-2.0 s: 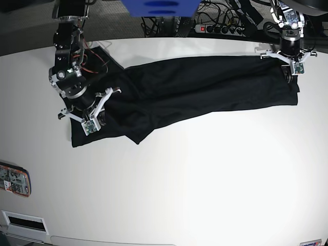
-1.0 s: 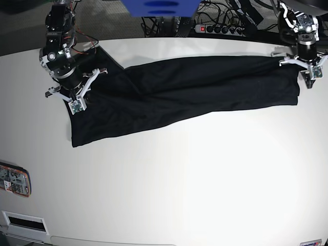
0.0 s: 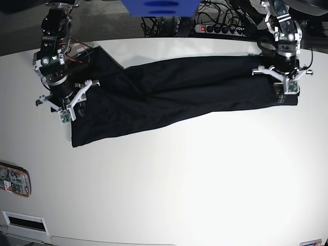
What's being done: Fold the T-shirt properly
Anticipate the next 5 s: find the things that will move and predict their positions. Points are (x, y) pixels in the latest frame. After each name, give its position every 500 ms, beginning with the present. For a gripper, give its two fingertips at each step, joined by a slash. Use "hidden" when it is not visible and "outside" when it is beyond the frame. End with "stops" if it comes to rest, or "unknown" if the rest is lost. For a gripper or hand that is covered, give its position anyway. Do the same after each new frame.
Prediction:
black T-shirt: (167, 93) (171, 95) (175, 98) (177, 99) stops
robot's left gripper: (282, 105)/(282, 105) (266, 97)/(265, 97) (275, 115)/(275, 115) (284, 117)/(276, 118) (307, 124)/(299, 126) (324, 123)/(317, 123) (324, 114)/(317, 115) (327, 113)/(321, 115) (324, 105)/(319, 108) (320, 102)/(315, 105) (327, 105)/(317, 111)
robot's right gripper: (77, 108)/(68, 110) (90, 125)/(81, 125) (93, 122)/(84, 122) (112, 110)/(97, 114) (117, 108)/(100, 114) (119, 106)/(102, 112) (121, 106)/(105, 112) (122, 104)/(106, 111) (123, 103)/(106, 110) (123, 103)/(106, 109) (123, 97)/(107, 103)

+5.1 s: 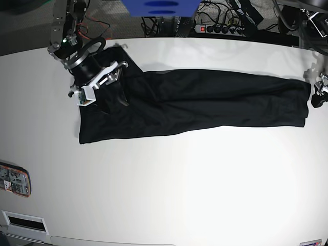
black T-shirt: (177, 99) (177, 99) (177, 99) (182, 100) (187, 100) (192, 100) (179, 100) (171, 100) (166, 100) stops
robot's left gripper: (326, 106)/(317, 111) (311, 111)/(302, 115) (313, 110)/(305, 114) (301, 110)/(294, 115) (296, 111)/(294, 111) (310, 116)/(309, 117) (275, 122)/(274, 122) (241, 121)/(240, 120) (207, 121)/(206, 120) (197, 123)/(195, 122) (209, 128)/(192, 119)

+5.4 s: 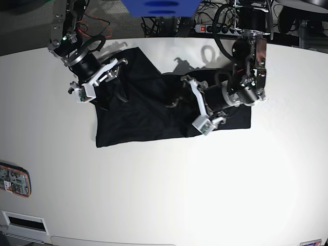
black T-shirt: (164, 100) (164, 100) (164, 100) (164, 100) (164, 100) (166, 100) (167, 100) (159, 100) (139, 108) (124, 113) (125, 114)
robot's left gripper: (184, 123)/(168, 109) (189, 136)/(172, 120) (266, 138)/(244, 128) (300, 120)/(277, 114) (303, 119)/(280, 112) (303, 119)/(280, 112) (303, 119)/(280, 112) (303, 119)/(280, 112) (293, 116)/(286, 114) (265, 114)/(260, 112) (235, 109)/(231, 107)
robot's right gripper: (122, 95)/(106, 102) (93, 102)/(76, 105) (71, 115)/(56, 112) (78, 113)/(63, 111) (103, 102)/(91, 99) (124, 100)/(112, 97) (133, 100)/(129, 100) (121, 104)/(120, 104) (98, 115)/(96, 115) (78, 132)/(76, 132) (100, 141)/(99, 142)

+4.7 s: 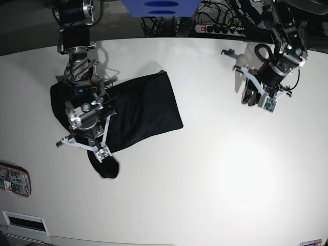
black T-shirt: (117, 114) (133, 114) (138, 112) (144, 112) (150, 112) (154, 111) stops
robot's left gripper: (247, 111)/(242, 109) (233, 110)/(229, 108) (193, 100)/(189, 98) (187, 102)/(183, 100) (183, 101)/(180, 98) (195, 103)/(191, 100) (224, 109)/(219, 107) (252, 116)/(247, 114) (254, 132)/(248, 130) (248, 131)/(243, 129) (252, 133)/(245, 131)
robot's right gripper: (81, 134)/(79, 135) (112, 144)/(110, 145) (113, 134)/(111, 135) (125, 122)/(124, 124) (143, 125)/(142, 126) (157, 122)/(156, 123) (176, 107)/(159, 123) (202, 102)/(181, 120) (175, 117)/(153, 133) (195, 167)/(167, 183) (173, 138)/(149, 148)

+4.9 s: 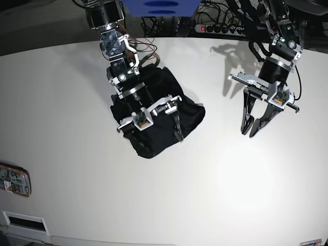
black T-shirt: (154, 110) (155, 108) (155, 108) (154, 107) (154, 107) (154, 107) (154, 106) (153, 106) (148, 109) (142, 111) (137, 109)
robot's left gripper: (254, 136)/(248, 134) (246, 124)/(241, 121) (246, 123)/(240, 121) (244, 123)/(239, 121) (238, 115)/(238, 115) (181, 98)/(181, 98) (165, 79)/(165, 79) (172, 86)/(172, 86) (178, 107)/(178, 107) (182, 129)/(182, 129) (191, 130)/(191, 130)
robot's right gripper: (173, 140)/(149, 150) (172, 113)/(151, 121) (172, 115)/(151, 123) (196, 123)/(171, 138) (169, 140)/(169, 140) (158, 172)/(158, 172) (155, 161)/(155, 161) (155, 137)/(155, 137) (137, 145)/(136, 145) (121, 135)/(120, 135) (107, 142)/(107, 142)

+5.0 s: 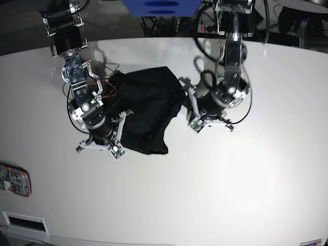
black T-shirt: (137, 109) (137, 109) (132, 112) (133, 107) (143, 101) (152, 96) stops
robot's left gripper: (191, 130)/(191, 130) (169, 94)/(169, 94) (159, 107)/(159, 107) (168, 124)/(168, 124) (176, 123)/(176, 123) (188, 118)/(188, 118) (198, 126)/(198, 126) (230, 104)/(230, 104) (262, 94)/(262, 94) (272, 63)/(272, 63) (257, 29)/(257, 29)
robot's right gripper: (107, 142)/(107, 142) (103, 144)/(103, 144) (100, 132)/(100, 132) (99, 107)/(98, 107) (106, 85)/(106, 85) (128, 78)/(128, 78) (104, 113)/(104, 114) (53, 127)/(53, 127) (39, 101)/(38, 101) (49, 78)/(49, 78) (64, 34)/(63, 34)

